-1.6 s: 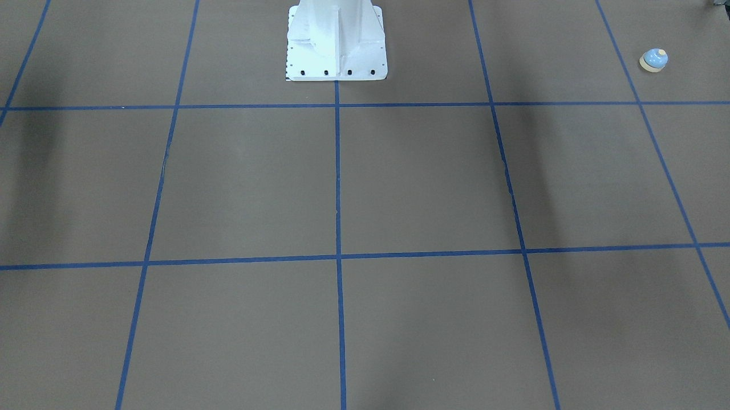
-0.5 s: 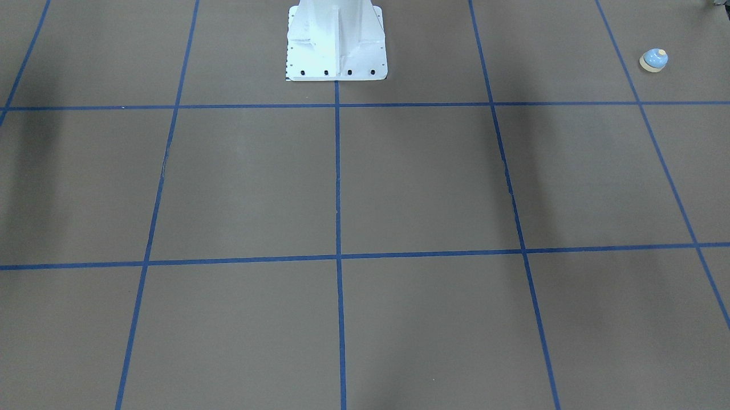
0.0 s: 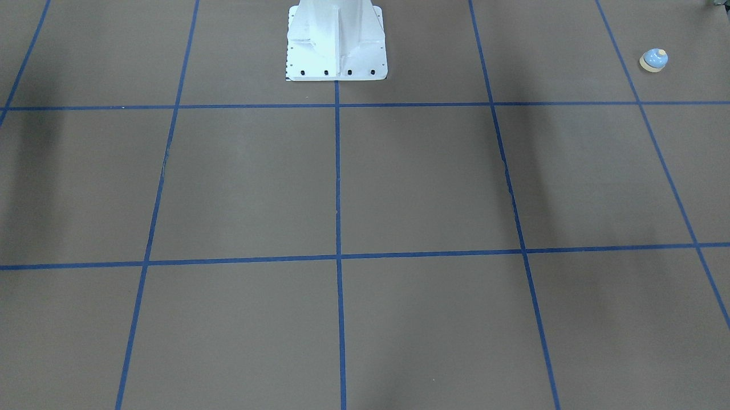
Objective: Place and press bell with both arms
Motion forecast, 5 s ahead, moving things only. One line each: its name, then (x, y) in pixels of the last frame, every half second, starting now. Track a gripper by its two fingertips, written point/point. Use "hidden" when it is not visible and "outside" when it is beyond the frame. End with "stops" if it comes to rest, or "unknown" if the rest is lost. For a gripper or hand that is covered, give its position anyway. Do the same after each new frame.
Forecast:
robot's left gripper: outside outside/(724, 128) outside/(702, 113) (708, 91)/(673, 90) (698, 73)/(664, 72) (693, 65)/(660, 64) (679, 68)/(647, 66) (669, 70)/(638, 67) (669, 58)/(639, 55) stops

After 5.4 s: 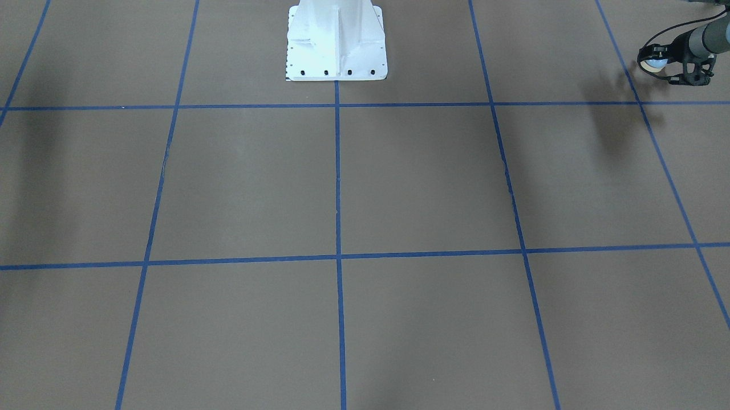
small blue bell: (654, 60) (645, 61) (637, 61) (627, 71) (616, 101) (586, 129) (531, 154) (475, 179) hidden hidden hidden
robot's left gripper: (668, 59)/(639, 57) (661, 59)/(640, 58) (643, 56)/(624, 53) (635, 68)/(615, 63) (625, 97)/(603, 89) (603, 141)/(580, 134) (570, 170)/(542, 165) (491, 174)/(460, 172) (396, 186)/(366, 188) (355, 180)/(327, 185) (347, 178)/(320, 183)

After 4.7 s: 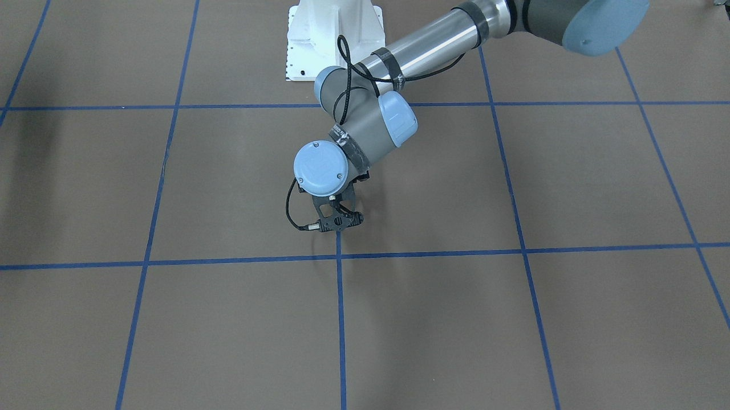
robot's left gripper: (349, 178)/(323, 183) (347, 178)/(320, 183) (346, 179)/(320, 184) (350, 181)/(319, 187) (368, 188)/(332, 195) (453, 185)/(416, 187) (529, 175)/(493, 173) (578, 173)/(541, 168) (593, 174)/(556, 169) (598, 175)/(561, 169) (600, 174)/(562, 169)
robot's right gripper: outside outside outside outside outside (30, 185)/outside (172, 180)/(131, 184) (279, 167)/(253, 166) (311, 170)/(311, 170) (331, 173)/(331, 173) (339, 180)/(339, 180)

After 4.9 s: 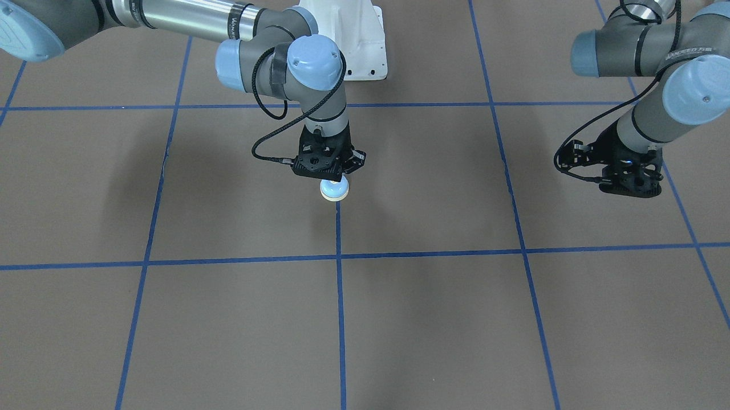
robot's left gripper: (600, 174)/(562, 169) (600, 174)/(562, 169) (600, 174)/(562, 168) (601, 173)/(562, 167) (602, 172)/(563, 166) (609, 171)/(566, 165) (641, 166)/(597, 159) (728, 155)/(680, 147) outside/(727, 137) outside outside
robot's right gripper: (339, 180)/(339, 180) (338, 178)/(338, 178) (336, 179)/(336, 179) (334, 179)/(334, 179) (331, 176)/(331, 176) (244, 165)/(244, 165) (98, 179)/(98, 179) outside outside outside outside

